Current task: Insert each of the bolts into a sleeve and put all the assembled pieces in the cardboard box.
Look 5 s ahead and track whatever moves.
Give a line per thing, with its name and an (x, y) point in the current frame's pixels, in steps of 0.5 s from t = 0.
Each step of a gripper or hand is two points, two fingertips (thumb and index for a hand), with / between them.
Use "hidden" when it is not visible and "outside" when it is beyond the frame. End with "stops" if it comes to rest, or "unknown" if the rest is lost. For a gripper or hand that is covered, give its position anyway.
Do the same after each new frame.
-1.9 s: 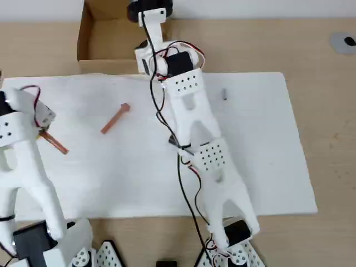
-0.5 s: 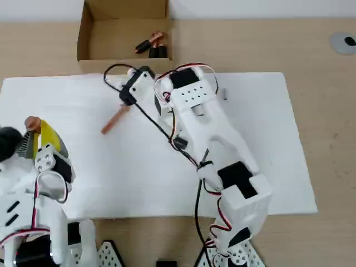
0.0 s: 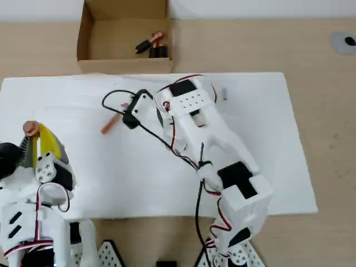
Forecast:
copper bolt: (39, 137) (40, 137) (40, 137) (40, 137) (38, 127) (51, 106) (81, 103) (96, 109) (105, 105) (110, 110) (111, 105)
black sleeve: hidden hidden hidden hidden hidden hidden (149, 118) (142, 119) (134, 123) stops
left gripper: (28, 134)/(39, 124) (29, 134)/(40, 123) (29, 134)/(40, 123) (29, 134)/(40, 123) (23, 126)/(34, 114) (30, 105)/(42, 93) (61, 98)/(74, 87) (76, 103)/(90, 92) (85, 98)/(100, 88) (93, 100)/(108, 92) (93, 96)/(109, 88)
right gripper: (174, 142)/(190, 129) (175, 146)/(187, 134) (175, 142)/(185, 133) (168, 121)/(178, 112) (158, 111)/(169, 102) (148, 123)/(161, 113) (142, 126)/(155, 116) (136, 126)/(149, 117) (127, 130)/(141, 119) stops

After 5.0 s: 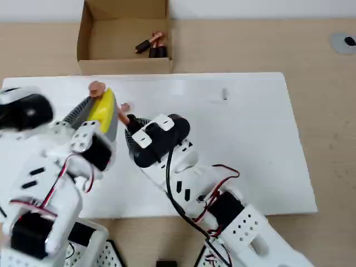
copper bolt: (111, 105) (114, 107) (114, 105) (115, 104) (115, 103) (116, 104) (119, 109) (122, 115) (134, 126) (151, 110) hidden
black sleeve: (133, 124) (134, 126) (134, 125) (133, 125) (133, 125) (133, 126) (133, 127) (135, 127) (138, 131) (153, 113) hidden
left gripper: (93, 96)/(109, 88) (98, 97)/(113, 90) (99, 94)/(114, 87) (100, 93)/(115, 86) (100, 91)/(115, 85) (101, 93)/(116, 87) (104, 100)/(119, 94) (108, 108)/(123, 103) (112, 126)/(131, 124) (88, 147)/(114, 143) (69, 141)/(95, 138)
right gripper: (126, 130)/(140, 118) (127, 132)/(141, 121) (127, 131)/(140, 120) (126, 131)/(140, 120) (126, 131)/(140, 120) (125, 132)/(139, 121) (126, 133)/(140, 122) (129, 133)/(142, 122) (130, 132)/(142, 121) (141, 114)/(155, 106) (151, 51)/(164, 46)

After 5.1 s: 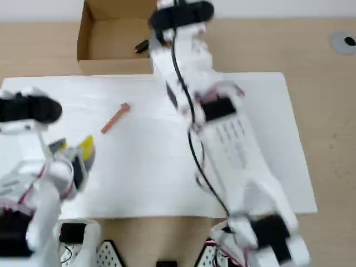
left gripper: (65, 139)/(91, 136) (72, 118)/(94, 114) (90, 107)/(109, 102) (107, 105)/(125, 106) (115, 106)/(131, 113) (121, 111)/(132, 116) (100, 100)/(116, 98) (73, 100)/(93, 95) (72, 102)/(93, 96) (71, 102)/(91, 96) (70, 104)/(89, 96)
right gripper: (153, 36)/(165, 32) (152, 37)/(163, 32) (150, 39)/(169, 30) (150, 40)/(176, 26) (160, 38)/(188, 28) (192, 19)/(219, 12) (257, 25)/(286, 17) (243, 83)/(270, 80) (226, 140)/(248, 138) (224, 153)/(245, 150) (225, 152)/(245, 149)

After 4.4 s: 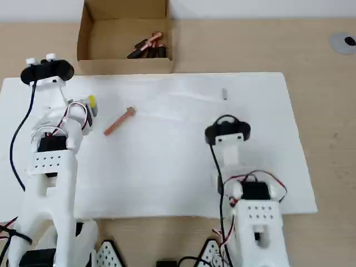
black sleeve: hidden hidden hidden hidden hidden hidden (145, 161) (143, 153) stops
left gripper: (71, 101)/(92, 96) (70, 104)/(90, 96) (69, 106)/(88, 97) (68, 109)/(86, 98) (68, 110)/(86, 99) (68, 110)/(86, 100) (68, 110)/(86, 100) (72, 108)/(90, 100) (103, 115)/(121, 117) (118, 114)/(134, 122) (122, 113)/(136, 122)
right gripper: (224, 153)/(245, 150) (225, 152)/(245, 150) (225, 151)/(246, 149) (225, 150)/(246, 149) (225, 150)/(246, 149) (225, 150)/(246, 149) (225, 150)/(246, 149) (225, 150)/(246, 149) (225, 150)/(246, 149) (225, 150)/(246, 149) (222, 150)/(247, 143)
human hand: outside outside outside (167, 242)/(178, 241) (152, 209)/(161, 204) outside outside outside outside outside outside

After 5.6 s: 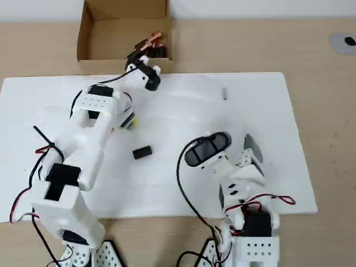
copper bolt: (122, 121) (125, 127) (106, 108) (58, 124) (3, 155) (1, 161) hidden hidden hidden (16, 146) (27, 128)
left gripper: (123, 113)/(136, 122) (126, 118)/(135, 123) (105, 100)/(115, 102) (54, 115)/(64, 111) (0, 153)/(4, 145) (0, 165)/(0, 156) (0, 168)/(0, 159) (0, 168)/(0, 159) (0, 168)/(0, 159) (3, 153)/(10, 144) (15, 123)/(25, 114)
right gripper: (218, 149)/(248, 133) (218, 148)/(250, 130) (211, 155)/(240, 139) (184, 139)/(205, 119) (145, 137)/(152, 116) (140, 153)/(140, 133) (141, 155)/(139, 141) (140, 150)/(138, 139) (135, 139)/(135, 127) (144, 97)/(149, 87) (162, 89)/(174, 80)

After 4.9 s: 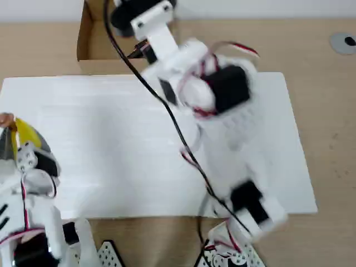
copper bolt: (17, 132) (66, 113) (92, 125) (103, 146) (107, 152) (109, 147) (113, 141) (122, 136) (129, 138) (130, 138) (132, 140)
black sleeve: hidden hidden (152, 161) (134, 175) (132, 170) (135, 164) (136, 158) stops
left gripper: (6, 127)/(16, 117) (50, 107)/(63, 100) (78, 115)/(90, 110) (90, 134)/(105, 131) (93, 140)/(109, 137) (94, 136)/(111, 133) (99, 131)/(116, 127) (107, 124)/(123, 121) (115, 125)/(131, 123) (114, 124)/(131, 122) (117, 127)/(132, 125)
right gripper: (161, 75)/(172, 66) (167, 146)/(178, 135) (149, 170)/(160, 156) (131, 183)/(142, 168) (128, 177)/(139, 162) (130, 170)/(142, 158) (130, 164)/(143, 152) (130, 163)/(142, 150) (131, 166)/(143, 150) stops

